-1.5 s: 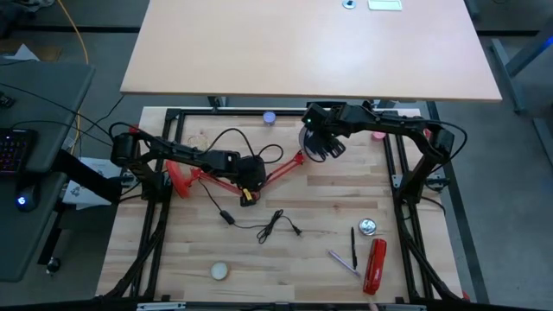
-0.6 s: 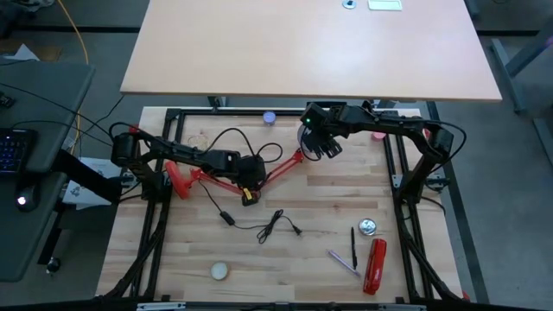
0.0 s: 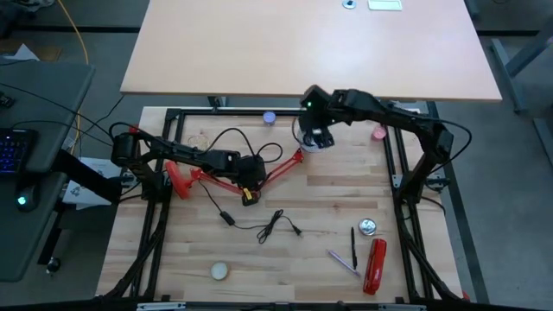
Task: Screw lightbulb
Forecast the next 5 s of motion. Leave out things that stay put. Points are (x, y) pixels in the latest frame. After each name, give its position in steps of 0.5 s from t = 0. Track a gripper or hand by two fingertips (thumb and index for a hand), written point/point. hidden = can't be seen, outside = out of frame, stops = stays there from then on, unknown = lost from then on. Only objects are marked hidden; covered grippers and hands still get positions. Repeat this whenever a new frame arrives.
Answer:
robot's right gripper: (313, 135)/(308, 115) (313, 141)/(328, 130) (308, 144)/(322, 131) (308, 142)/(323, 130) (314, 143)/(324, 132) (322, 142)/(315, 131) (319, 141)/(312, 130) (319, 142)/(312, 130) (323, 139)/(317, 119) (311, 136)/(328, 128) (309, 141)/(326, 132)

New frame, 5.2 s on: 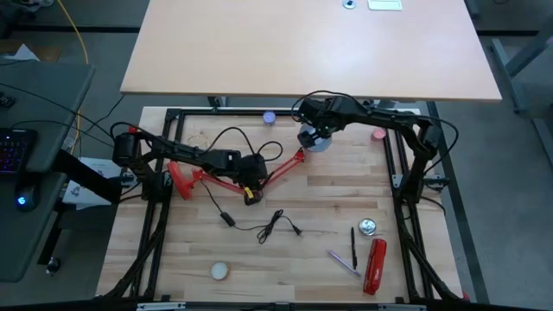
white light bulb: (315, 134) (315, 134) (317, 133) (322, 129) (327, 125) (320, 137) (315, 169) (314, 188) (313, 174) (312, 189) (314, 194)
robot's left gripper: (260, 187)/(260, 187) (260, 187)/(260, 187) (260, 187)/(260, 187) (260, 187)/(260, 187) (259, 186)/(259, 186) (253, 169)/(253, 169) (232, 170)/(232, 170) (231, 176)/(231, 176) (229, 169)/(229, 169) stops
robot's right gripper: (309, 141)/(326, 132) (310, 140)/(323, 132) (319, 139)/(311, 130) (319, 136)/(310, 127) (327, 127)/(321, 114) (327, 142)/(326, 129) (305, 190)/(301, 179) (320, 198)/(315, 187) (313, 163)/(316, 154) (310, 195)/(311, 184) (315, 201)/(315, 189)

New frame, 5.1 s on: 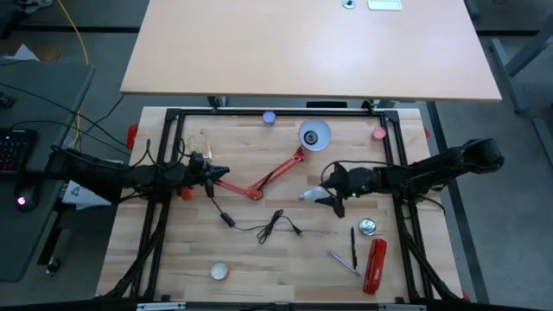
white light bulb: (314, 194) (320, 196) (330, 199) stops
human hand: outside outside outside outside outside outside outside outside (0, 278)/(7, 263) (2, 215)/(20, 196) (3, 204)/(18, 180)
robot's left gripper: (229, 170)/(229, 170) (230, 171)/(230, 171) (230, 172)/(230, 172) (228, 170)/(228, 170) (224, 169)/(224, 169) (217, 165)/(217, 165) stops
robot's right gripper: (314, 200)/(315, 188) (316, 201)/(319, 184) (321, 192)/(323, 176) (328, 195)/(330, 177) (335, 198)/(337, 179) (352, 181)/(350, 163) (354, 178)/(351, 161) (351, 181)/(349, 164) stops

